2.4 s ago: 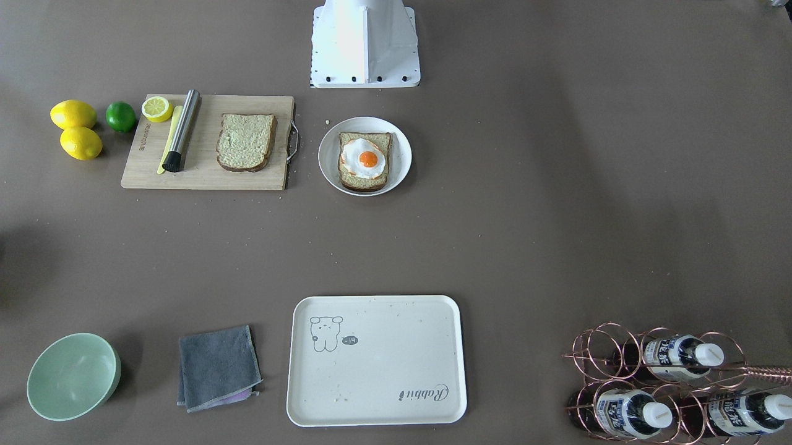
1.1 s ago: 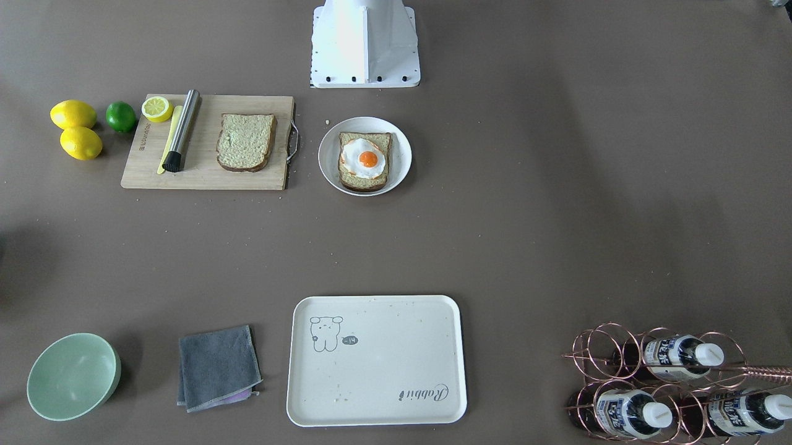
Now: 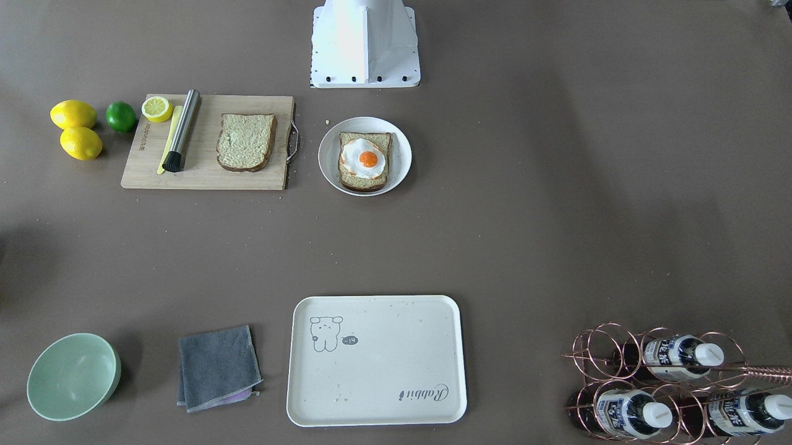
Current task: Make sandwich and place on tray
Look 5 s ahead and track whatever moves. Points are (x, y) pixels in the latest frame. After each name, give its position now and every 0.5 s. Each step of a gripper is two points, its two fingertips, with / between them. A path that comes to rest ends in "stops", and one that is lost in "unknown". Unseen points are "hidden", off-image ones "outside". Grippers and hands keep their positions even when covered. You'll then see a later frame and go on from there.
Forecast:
robot's left gripper: outside outside outside outside outside outside/(786, 114) outside/(779, 111) outside/(772, 106) stops
robot's right gripper: outside outside outside outside outside outside outside (36, 136)/outside (143, 129)/(106, 134) (213, 131)/(175, 137) (234, 132)/(199, 137)

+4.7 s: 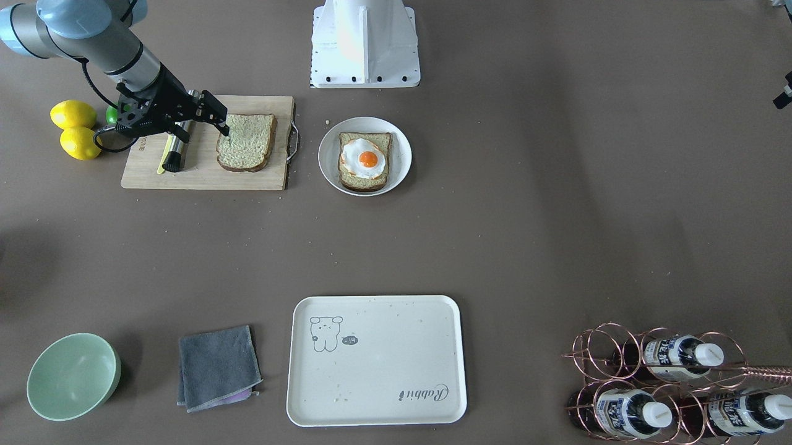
plain bread slice: (246, 142) (246, 142) (246, 142) (260, 139) (275, 136) (293, 134) (331, 137) (368, 141) (372, 147) stops
robot's right gripper: (226, 132)/(189, 139) (235, 131)/(200, 137) (237, 135)/(203, 140) (232, 141)/(219, 142) (235, 131)/(231, 132) (274, 127)/(271, 127) (325, 126)/(323, 127) (346, 134)/(344, 134) (351, 140)/(349, 141) (350, 143)/(347, 144) (359, 140)/(333, 146)

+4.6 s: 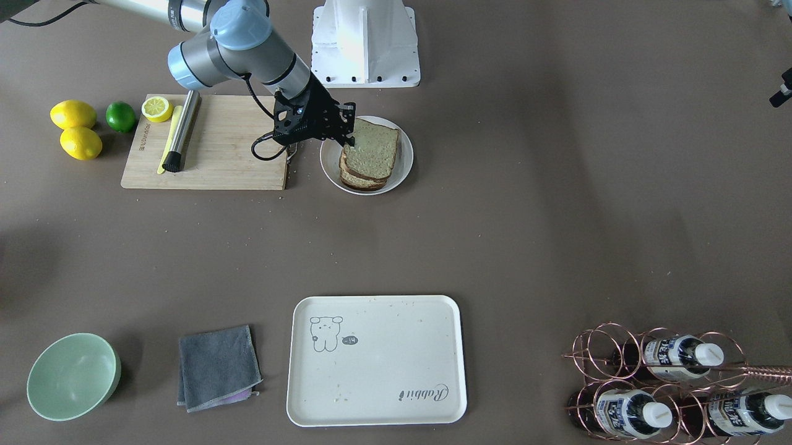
plain bread slice: (371, 150) (371, 150) (370, 151) (370, 151) (370, 151) (370, 151) (370, 151) (370, 151) (370, 151) (369, 158) (367, 174)
robot's left gripper: outside/(767, 104) outside/(763, 106) (745, 111)/(711, 106) (638, 110)/(607, 107) (537, 123)/(504, 120) (473, 146)/(441, 145) (443, 157)/(414, 157) (426, 156)/(402, 156) (422, 157)/(400, 157) (417, 157)/(399, 158) (408, 158)/(407, 158)
robot's right gripper: (350, 143)/(346, 145) (358, 138)/(331, 145) (330, 127)/(294, 137) (301, 128)/(266, 137) (280, 130)/(244, 138) (260, 133)/(225, 139) (249, 135)/(214, 141) stops

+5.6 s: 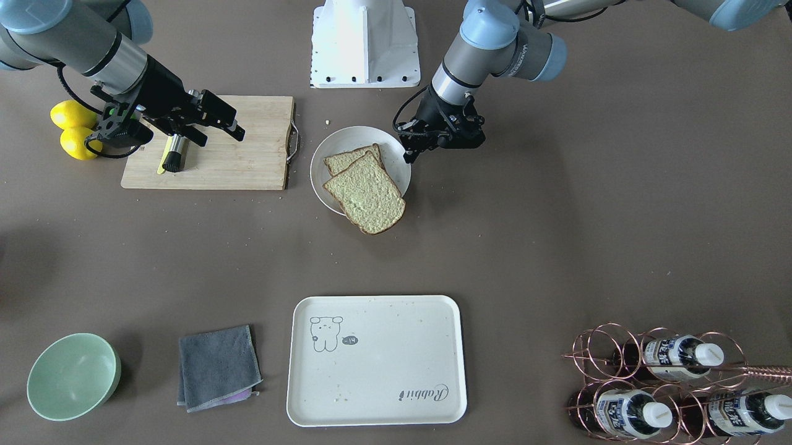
plain bread slice: (365, 194) (370, 237) (383, 314) (395, 391) (393, 389) (390, 383) stops
round white plate: (360, 172) (364, 214) (375, 290) (386, 365) (382, 362) (378, 356) stops
bread slice with fried egg: (358, 178) (361, 219) (371, 291) (382, 363) (380, 360) (377, 354) stops
robot's left gripper: (407, 160)/(406, 160) (414, 199)/(413, 199) (430, 286)/(429, 286) (436, 333)/(434, 333) (427, 323)/(423, 325) (455, 300)/(430, 307) (504, 245)/(467, 250) (616, 206)/(567, 202) (736, 187)/(683, 175) outside/(768, 139) outside
robot's right gripper: (242, 138)/(207, 142) (235, 141)/(200, 145) (224, 143)/(189, 147) (213, 143)/(178, 148) (211, 147)/(176, 152) (197, 157)/(161, 162) (122, 193)/(82, 203) (18, 212)/outside outside outside outside

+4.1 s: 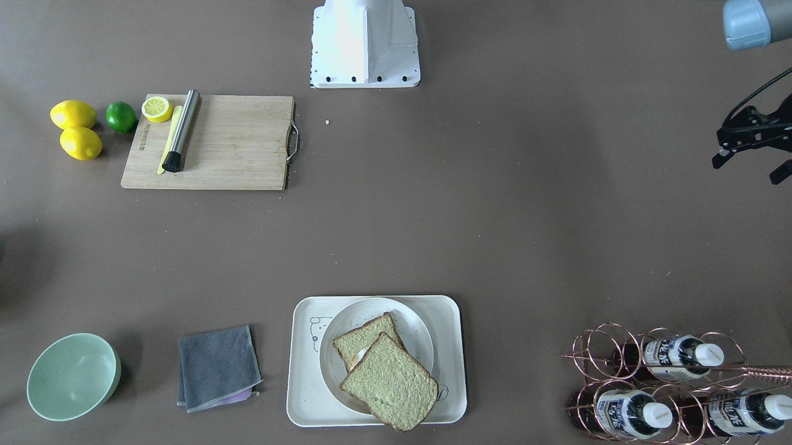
robot's left gripper: (758, 181)/(705, 167) outside/(780, 135) outside outside outside outside outside outside outside outside outside

